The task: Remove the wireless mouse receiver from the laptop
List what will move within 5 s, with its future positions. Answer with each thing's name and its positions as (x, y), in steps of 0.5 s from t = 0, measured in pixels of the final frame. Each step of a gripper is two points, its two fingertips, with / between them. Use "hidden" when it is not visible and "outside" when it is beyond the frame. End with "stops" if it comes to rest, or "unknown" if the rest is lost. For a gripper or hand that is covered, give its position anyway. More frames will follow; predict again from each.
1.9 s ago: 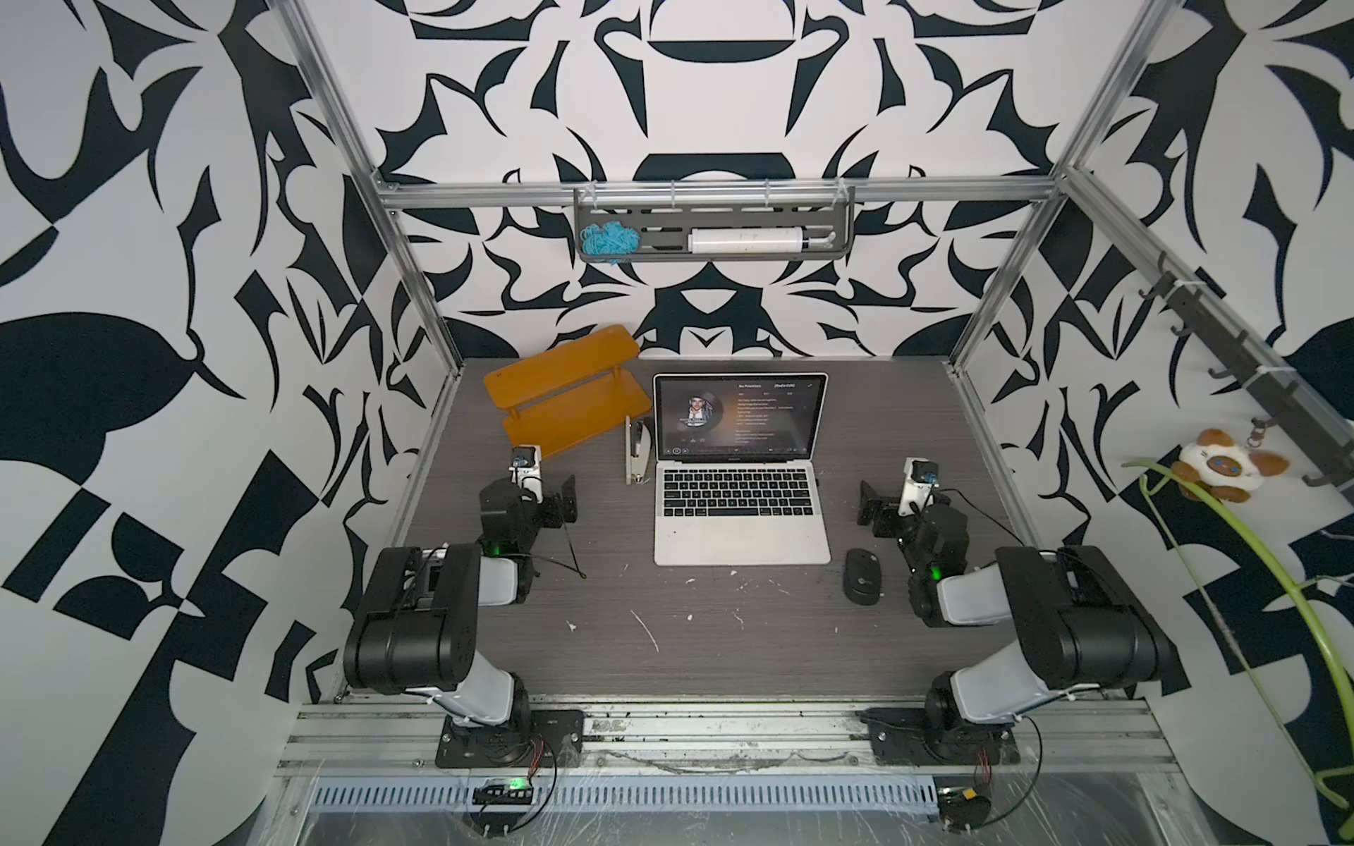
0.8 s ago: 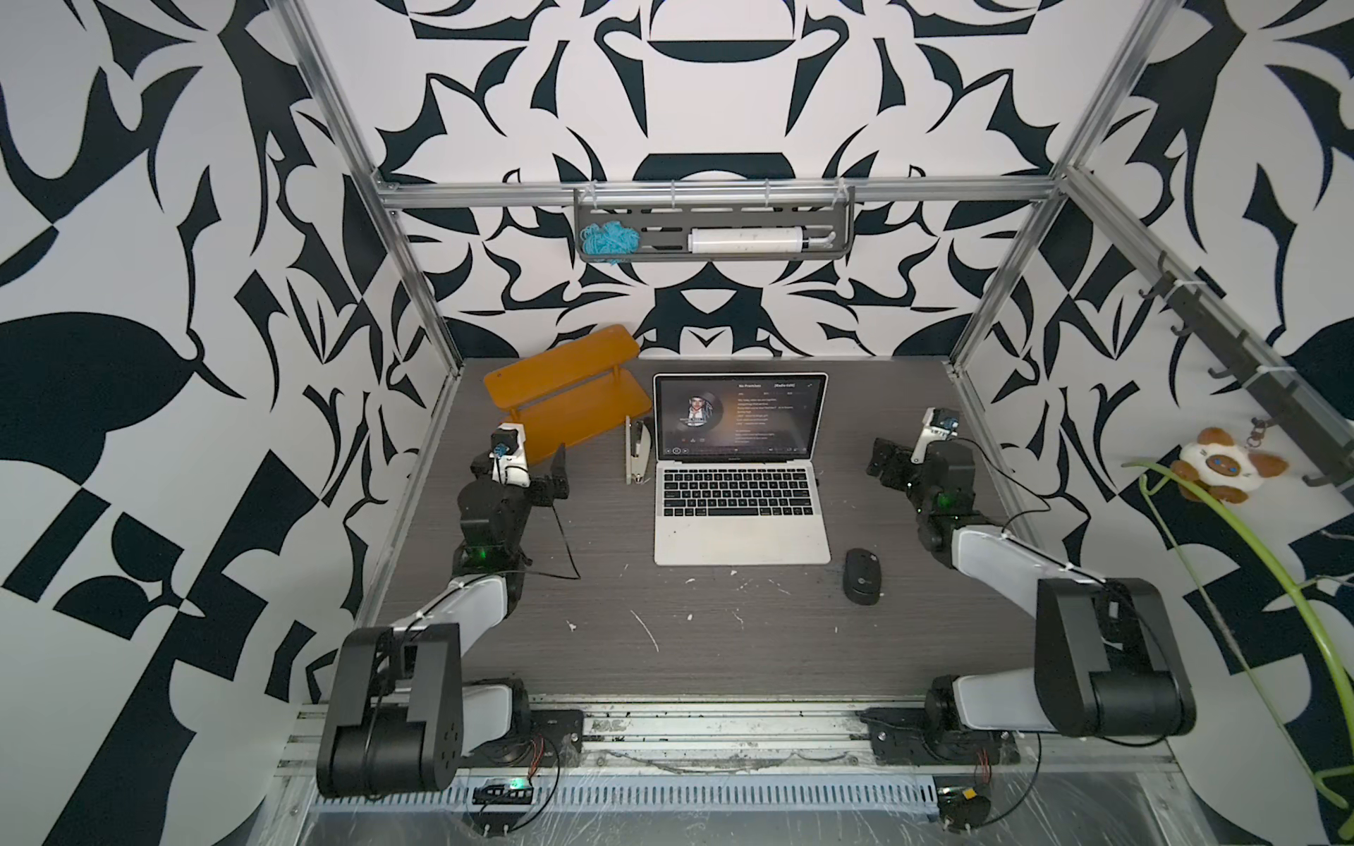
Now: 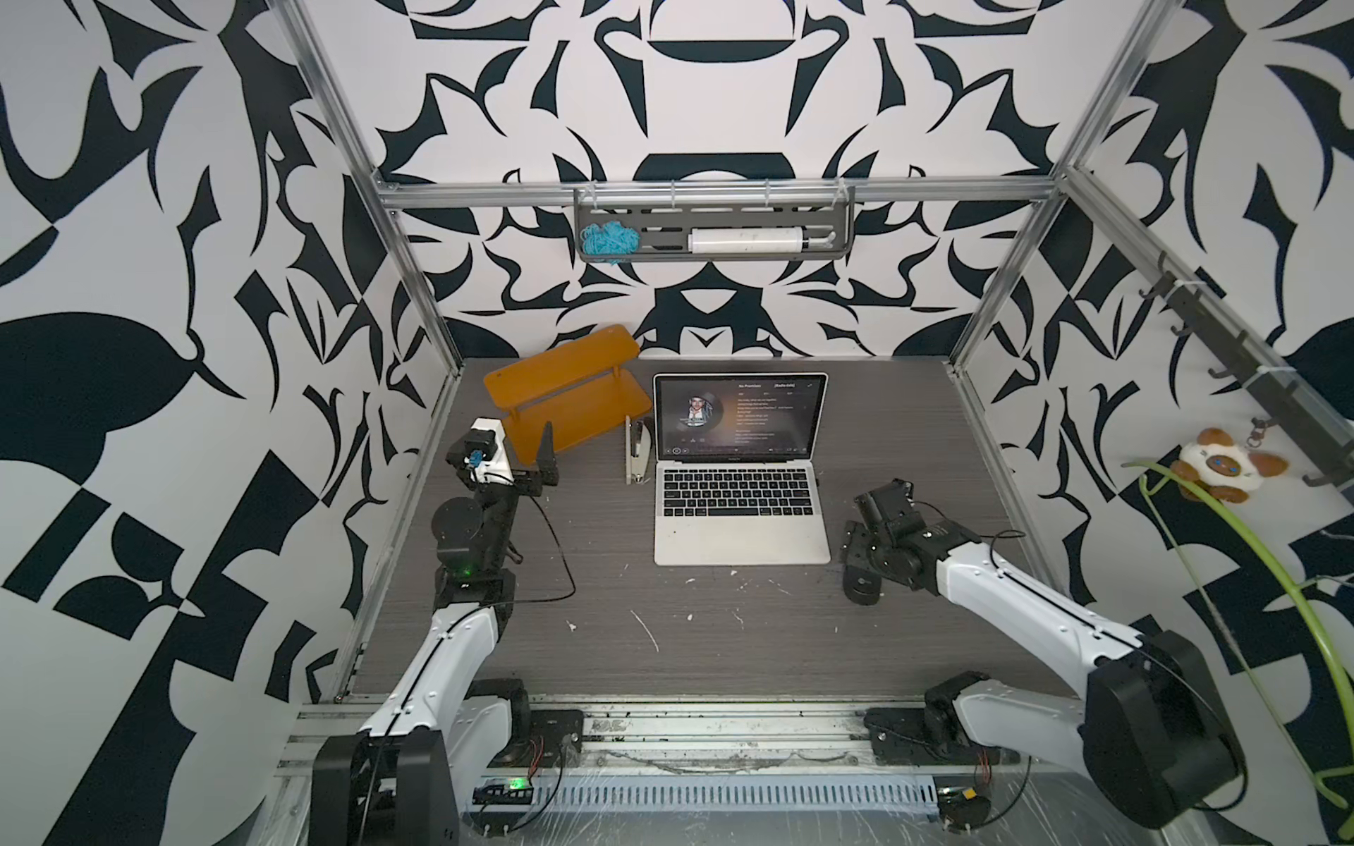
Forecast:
black wireless mouse: (861, 575) (861, 575) (859, 574) (856, 572) (853, 570) (839, 556) (794, 529) (724, 527) (706, 533) (704, 533) (703, 516)
robot's left gripper: (485, 420)/(547, 425) (483, 418)/(545, 424) (598, 442)/(640, 459) (612, 510)/(648, 511) (630, 501)/(658, 509) (651, 467)/(666, 506) (650, 469)/(671, 512) (674, 476)/(681, 533) (690, 488)/(682, 538) (704, 510)/(695, 545) (705, 516)/(699, 536)
robot's right gripper: (847, 546)/(891, 560) (842, 565)/(884, 579) (846, 574)/(875, 585) (845, 573)/(876, 584) (840, 567)/(871, 577) (830, 565)/(860, 576) (781, 519)/(802, 528) (719, 525)/(722, 534) (704, 537)/(703, 544) stops

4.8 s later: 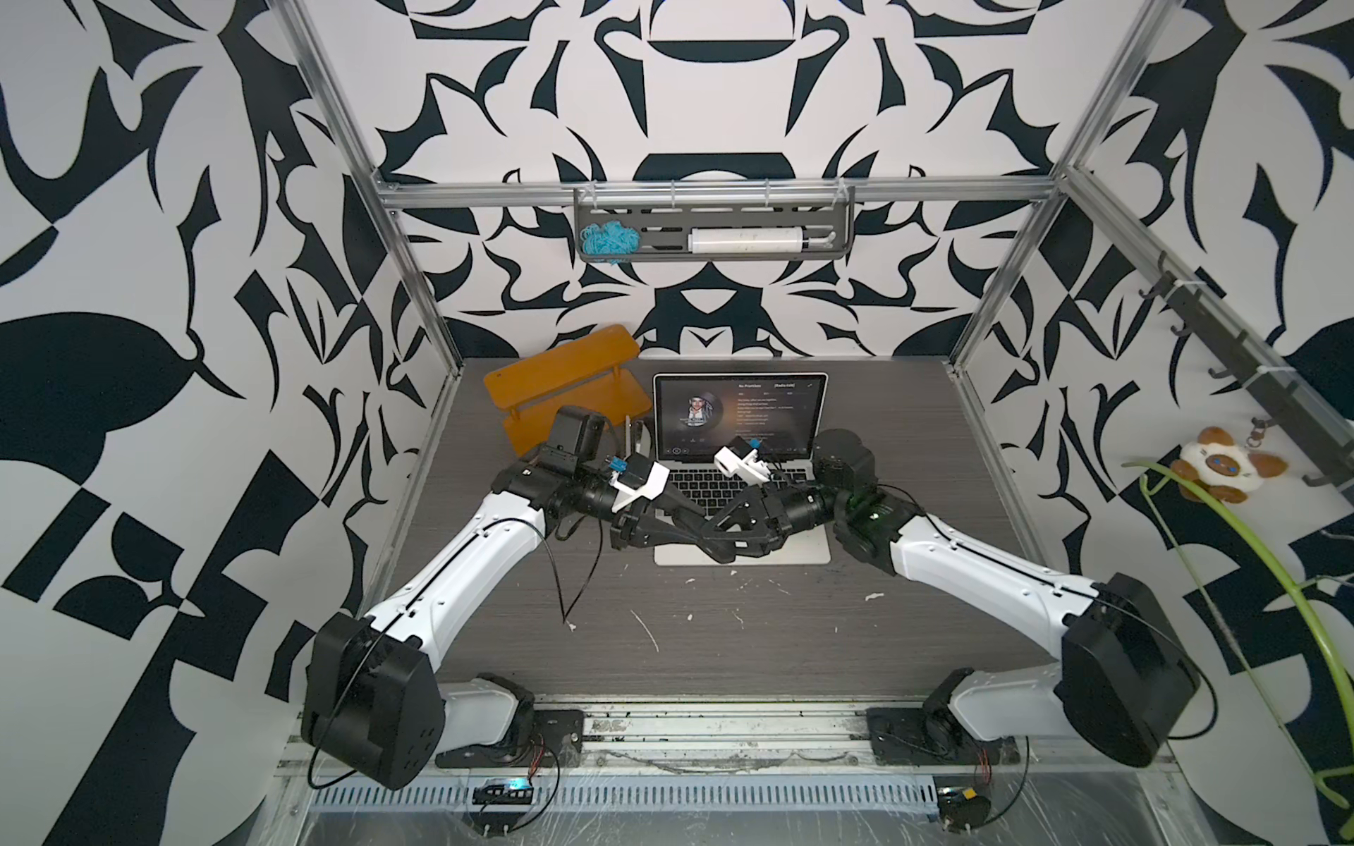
black wireless mouse: (704, 533) (702, 498) (700, 464) (704, 475) (704, 481) (706, 484) (707, 489) stops
black mouse battery cover: hidden hidden (719, 463) (723, 475) (724, 481) (725, 484) (726, 489) stops
robot's left gripper: (704, 516)/(697, 539) (706, 511)/(702, 528) (694, 456)/(697, 460) (697, 470)/(701, 470) (698, 477)/(701, 478) (697, 480)/(699, 480) (699, 485)/(702, 485) stops
robot's right gripper: (704, 538)/(703, 547) (720, 490)/(722, 504) (764, 473)/(782, 469) (718, 504)/(736, 498) (709, 485)/(714, 485) (708, 489)/(711, 489) (718, 483)/(724, 484) (718, 496)/(724, 497) (714, 498)/(718, 498) (713, 494)/(722, 495) (729, 489)/(737, 491)

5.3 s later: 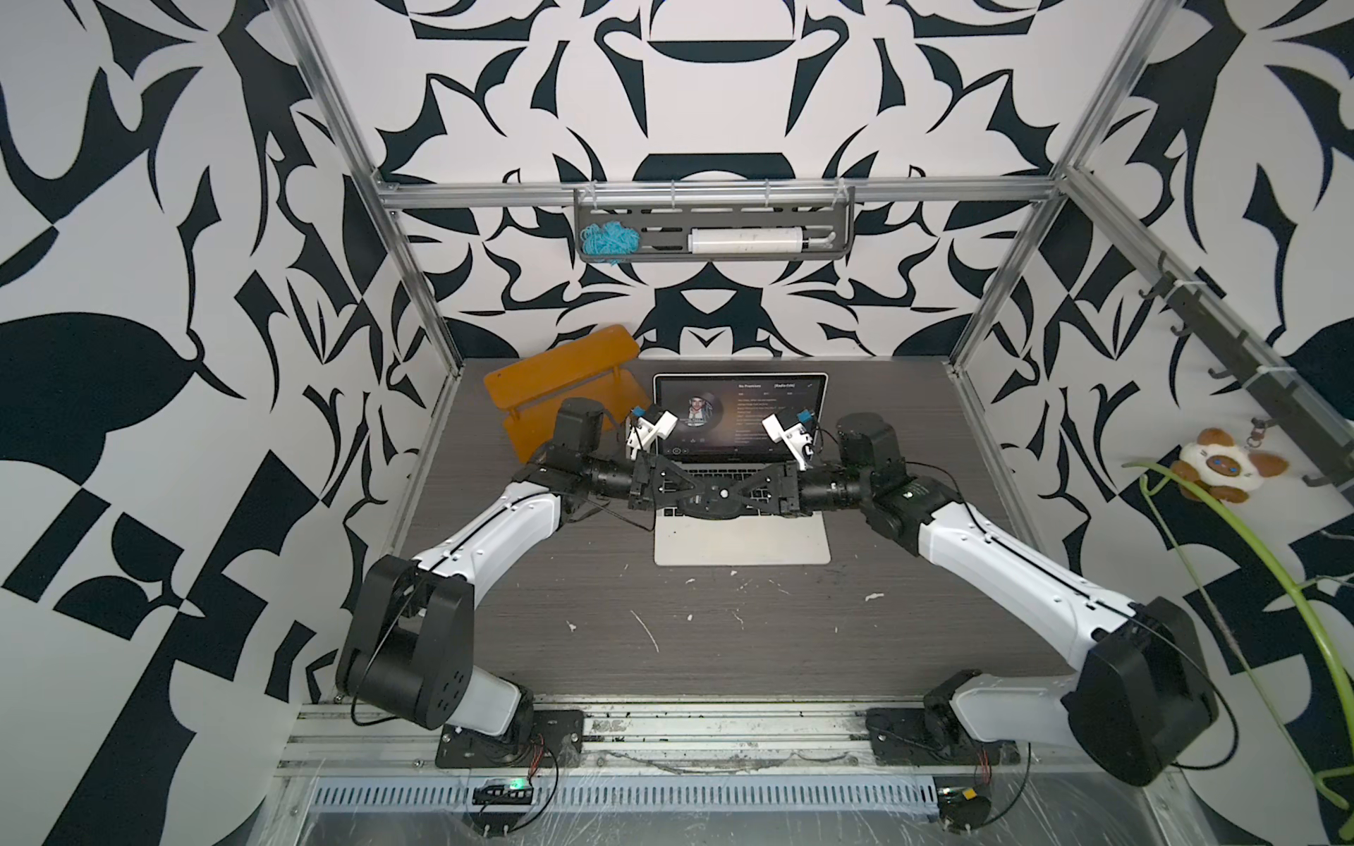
black wireless mouse: (709, 497) (710, 499) (708, 498) (701, 499) (701, 529) (725, 581) (735, 584) stops
black mouse battery cover: (730, 497) (732, 497) (733, 495) (746, 492) (802, 502) (865, 522) stops
robot's left gripper: (700, 493)/(702, 490) (699, 495)/(701, 492) (696, 495)/(698, 492) (691, 492)/(694, 489) (692, 536)/(696, 532) (719, 578)/(724, 574) (729, 581)/(734, 578) (726, 581)/(738, 574) (713, 568)/(730, 561) (666, 513)/(691, 514) (651, 507)/(674, 510)
robot's right gripper: (731, 495)/(737, 497) (734, 495)/(740, 496) (738, 494)/(740, 494) (741, 490)/(742, 490) (808, 491)/(810, 491) (851, 515)/(853, 515) (850, 519)/(858, 518) (827, 516)/(860, 515) (821, 502)/(859, 503) (819, 482)/(848, 471) (817, 486)/(839, 463)

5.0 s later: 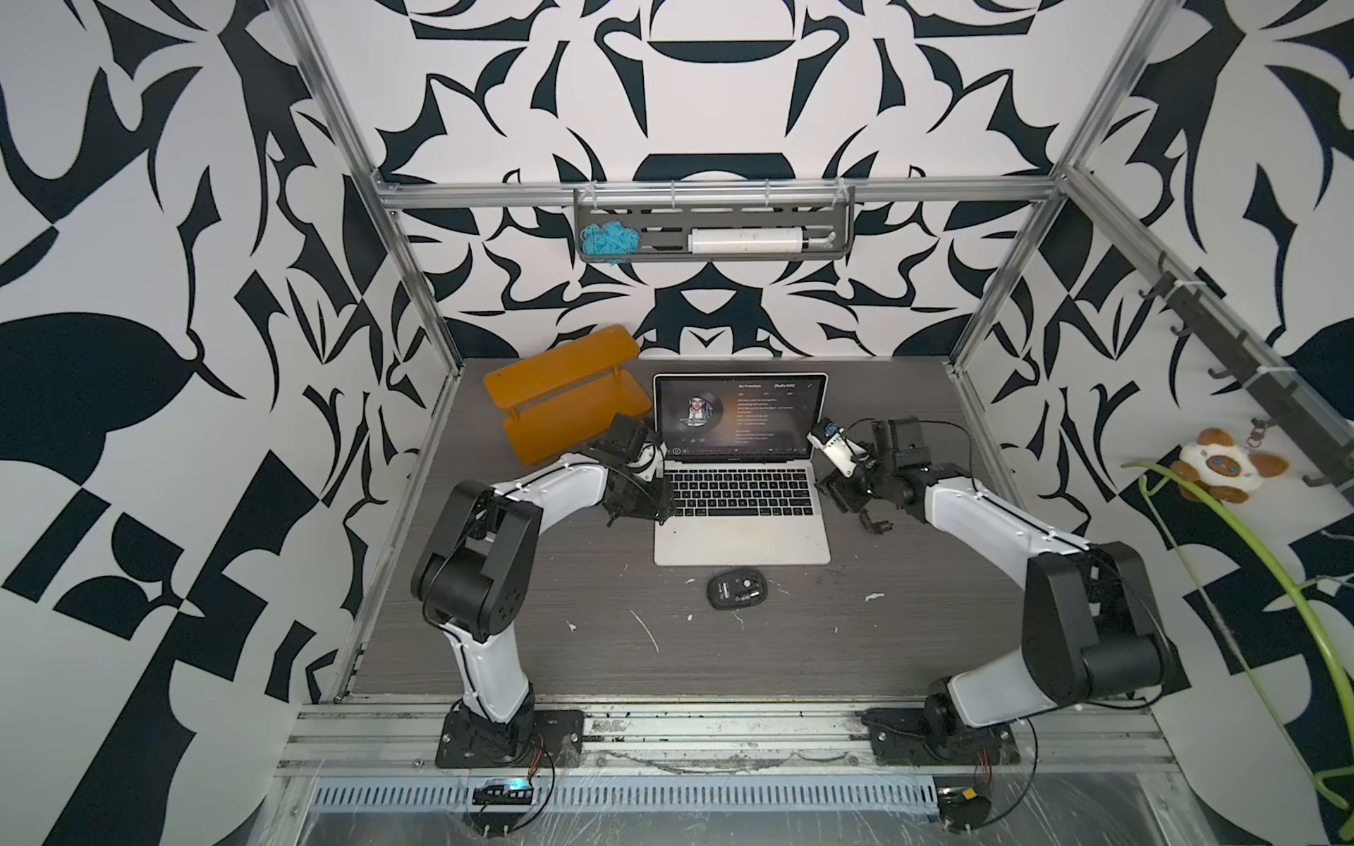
robot's right gripper: (817, 486)/(839, 463) (821, 485)/(835, 460) (819, 484)/(826, 460) (826, 482)/(827, 462) (820, 484)/(819, 464) (816, 493)/(816, 473) (812, 514)/(812, 494) (812, 518)/(813, 499) (810, 503)/(810, 491) stops

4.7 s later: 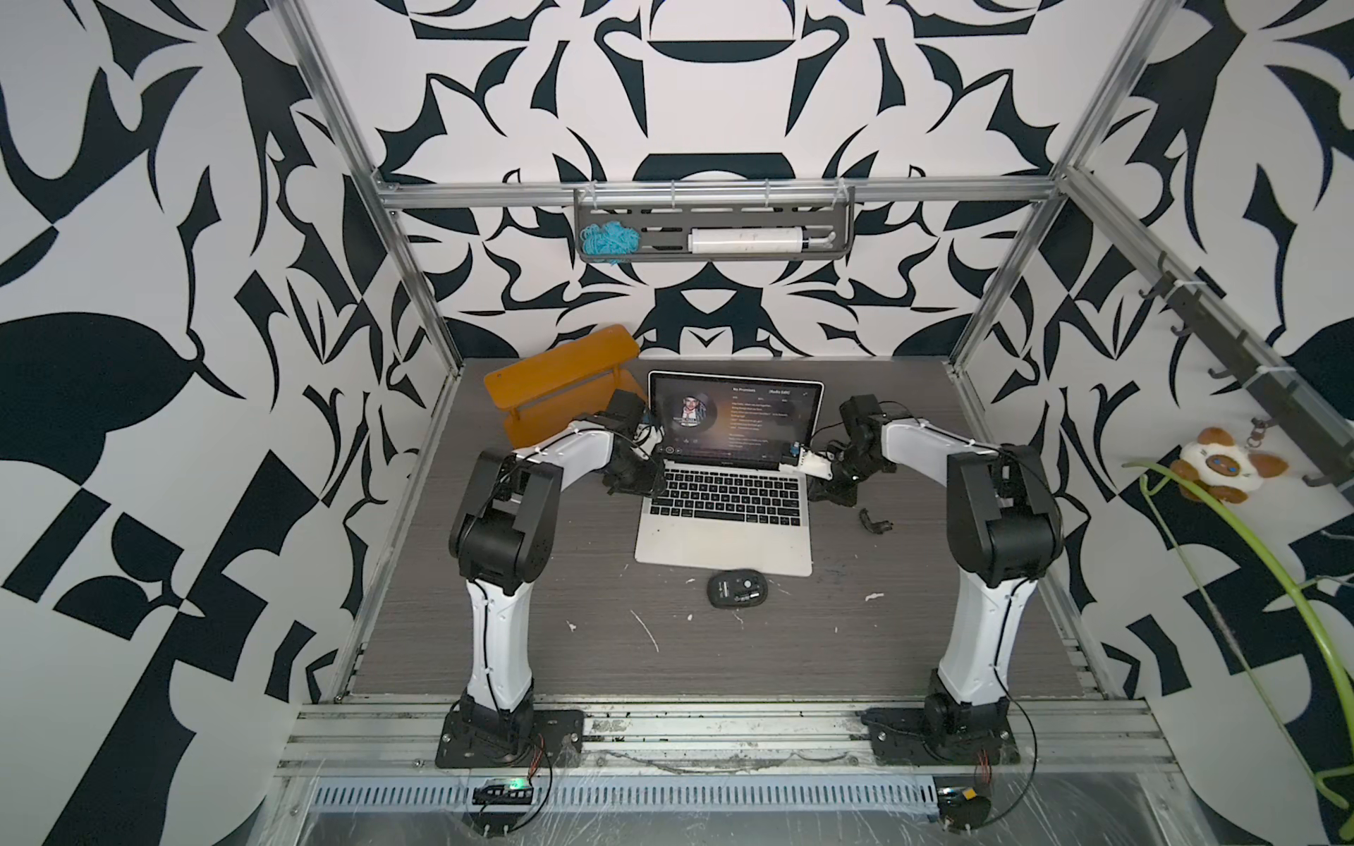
tiny USB receiver: (808, 493) (810, 493) (812, 493) (826, 497) (831, 494) (802, 504) (764, 505) (739, 503) stops
robot's left gripper: (648, 491)/(665, 494) (649, 490)/(666, 492) (652, 481)/(661, 482) (652, 482)/(660, 483) (652, 487)/(665, 489) (659, 479)/(676, 476) (687, 496)/(697, 490) (711, 497)/(720, 492) stops
robot's right gripper: (808, 499)/(808, 495) (811, 500)/(812, 496) (817, 501)/(817, 498) (828, 503)/(829, 499) (836, 502)/(837, 499) (804, 504)/(805, 500) (751, 505)/(752, 500) (732, 503)/(733, 498) stops

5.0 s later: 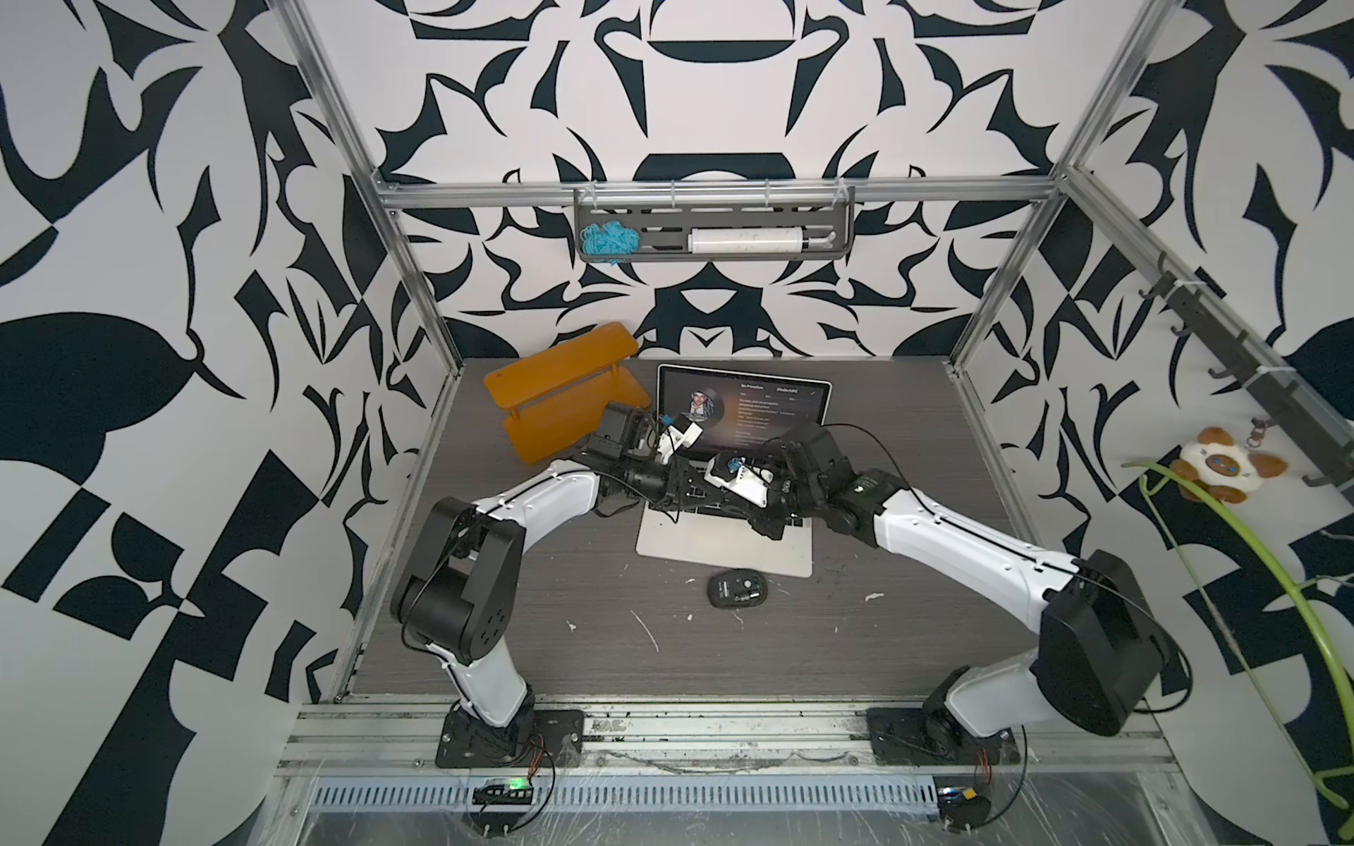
tiny USB receiver: (730, 503) (776, 463) (749, 471) (731, 468) stops
robot's left gripper: (720, 499)/(721, 498) (713, 486)/(714, 486) (720, 463)/(720, 462) stops
robot's right gripper: (724, 506)/(726, 500) (771, 460)/(784, 450) (750, 474)/(756, 477) (730, 474)/(732, 477) (730, 473)/(731, 474) stops

